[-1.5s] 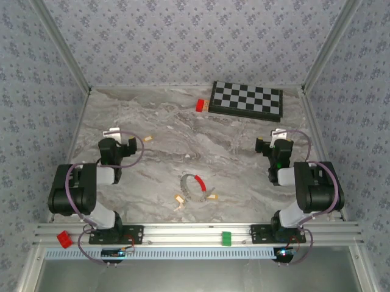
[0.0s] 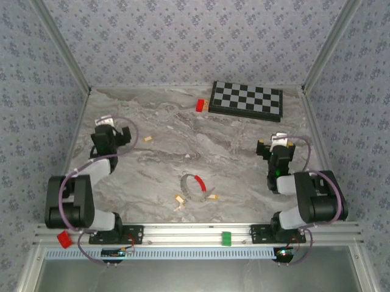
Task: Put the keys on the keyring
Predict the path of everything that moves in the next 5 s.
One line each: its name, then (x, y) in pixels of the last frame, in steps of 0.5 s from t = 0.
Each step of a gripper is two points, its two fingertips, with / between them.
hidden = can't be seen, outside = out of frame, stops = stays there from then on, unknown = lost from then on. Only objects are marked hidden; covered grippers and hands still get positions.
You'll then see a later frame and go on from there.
large metal keyring with red grip: (193, 186) (193, 186) (193, 186) (193, 186) (194, 184) (201, 176) (205, 172) (205, 172) (205, 172) (205, 170) (198, 164)
robot's left gripper: (101, 133)/(122, 129) (95, 137)/(112, 121) (139, 159)/(157, 152) (136, 165)/(155, 159) (136, 167)/(156, 162) (144, 168)/(162, 167) (169, 175)/(180, 176) (185, 171)/(192, 172) (189, 173)/(194, 174) (193, 172)/(194, 173) (194, 165)/(194, 165)
robot's right gripper: (264, 140)/(286, 143) (282, 123)/(299, 135) (226, 139)/(244, 141) (195, 173)/(197, 172) (189, 176)/(191, 175) (201, 160)/(203, 160) (212, 154)/(220, 153) (217, 153)/(226, 151) (217, 152)/(226, 150) (217, 153)/(225, 151) (219, 152)/(233, 150)

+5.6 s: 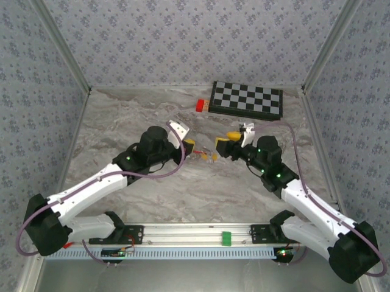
large metal keyring with red grip: (193, 150) (194, 148) (195, 140) (191, 136) (190, 138) (190, 141) (191, 141) (193, 141) (194, 141) (190, 140) (189, 139)
robot's left gripper: (193, 143)/(193, 143) (197, 140)/(197, 140) (194, 132)/(194, 132) (189, 131)/(189, 131) (193, 134)/(193, 134) (194, 134)/(194, 134) stops
robot's right gripper: (216, 139)/(227, 135) (212, 139)/(219, 135) (208, 143)/(214, 139) (205, 145)/(210, 141) (205, 140)/(209, 137) (204, 138)/(208, 135) (210, 133)/(213, 130) (204, 133)/(205, 131) (200, 136)/(201, 134) (200, 144)/(202, 140) (201, 146)/(202, 144)

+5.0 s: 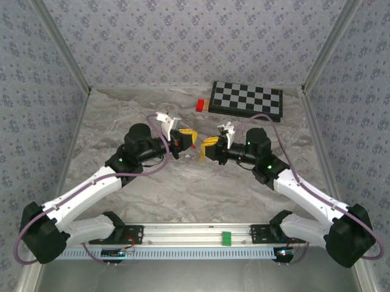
large metal keyring with red grip: (189, 139) (190, 139) (189, 142) (189, 142) (192, 141) (194, 141) (194, 140) (198, 135) (199, 134) (197, 134) (200, 140)
robot's left gripper: (196, 133)/(196, 133) (195, 132)/(195, 132) (194, 135)/(194, 135) (192, 135)/(192, 135) (191, 134)/(191, 134) (192, 133)/(192, 133) (195, 131)/(195, 131) (198, 127)/(198, 127) (199, 126)/(199, 126) (199, 126)/(199, 126) (195, 124)/(197, 126)
robot's right gripper: (201, 146)/(202, 144) (202, 145)/(202, 145) (201, 148)/(201, 148) (198, 147)/(198, 147) (195, 147)/(195, 147) (194, 150)/(199, 145) (214, 131)/(218, 127) (209, 125)/(211, 122) (204, 126)/(205, 123) (202, 127)/(202, 126) (203, 130)/(203, 130)

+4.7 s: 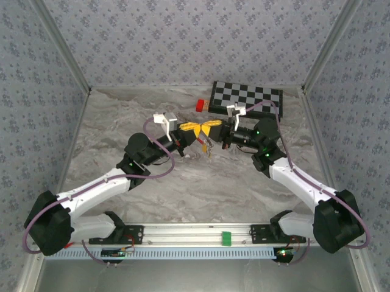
large metal keyring with red grip: (197, 134) (203, 143) (198, 149) (195, 153) (194, 154) (193, 146) (194, 140) stops
robot's left gripper: (199, 125)/(199, 125) (187, 124)/(191, 127) (185, 139)/(188, 143) (188, 143)/(191, 146) (192, 146)/(192, 146) (191, 140)/(191, 140) (196, 132)/(196, 132) (194, 129)/(194, 129) stops
robot's right gripper: (202, 127)/(202, 127) (203, 134)/(203, 134) (195, 141)/(195, 141) (195, 147)/(195, 147) (195, 147)/(195, 147) (205, 142)/(208, 138) (197, 144)/(200, 140) (211, 132)/(213, 130) (205, 127)/(206, 125) (198, 128)/(199, 126) (196, 128)/(196, 128)

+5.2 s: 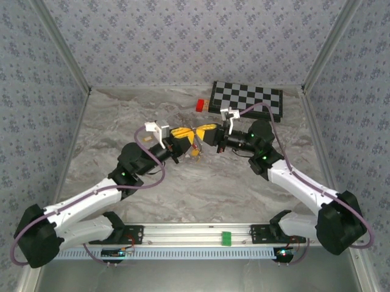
large metal keyring with red grip: (193, 138) (194, 143) (195, 148) (195, 151) (193, 148) (191, 145) (184, 142) (173, 139) (161, 136) (156, 139) (152, 143)
robot's left gripper: (190, 129)/(192, 132) (181, 129)/(185, 133) (187, 138)/(191, 142) (191, 141)/(194, 144) (194, 144)/(195, 145) (193, 140)/(193, 140) (191, 135)/(191, 135) (185, 132)/(185, 132) (165, 132)/(165, 132) (150, 140)/(150, 140) (149, 141)/(150, 141)
robot's right gripper: (197, 130)/(197, 130) (200, 137)/(200, 137) (198, 142)/(198, 142) (197, 144)/(197, 144) (197, 144)/(197, 144) (201, 143)/(203, 139) (202, 136)/(204, 133) (201, 136)/(203, 134) (190, 132)/(193, 131) (166, 130)/(167, 130) (154, 129)/(154, 129)

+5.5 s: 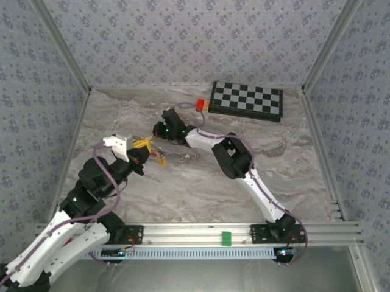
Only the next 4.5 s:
large metal keyring with red grip: (147, 148) (157, 150) (172, 151) (191, 157) (193, 161) (184, 162) (179, 160) (178, 157) stops
key with yellow tag: (151, 137) (178, 148) (210, 162) (226, 172) hidden hidden hidden hidden hidden hidden
robot's left gripper: (149, 141)/(149, 142) (151, 142)/(151, 142) (169, 143)/(170, 143) (193, 151)/(193, 151) (190, 156)/(190, 156) (184, 155)/(184, 155) (182, 154)/(182, 154) stops
robot's right gripper: (155, 131)/(155, 131) (182, 144)/(182, 144) (217, 160)/(217, 160) (232, 164)/(235, 165) (228, 167)/(233, 167) (222, 174)/(228, 171) (225, 180)/(230, 175) (229, 180)/(232, 176) (229, 178)/(233, 175) (230, 175)/(230, 175)

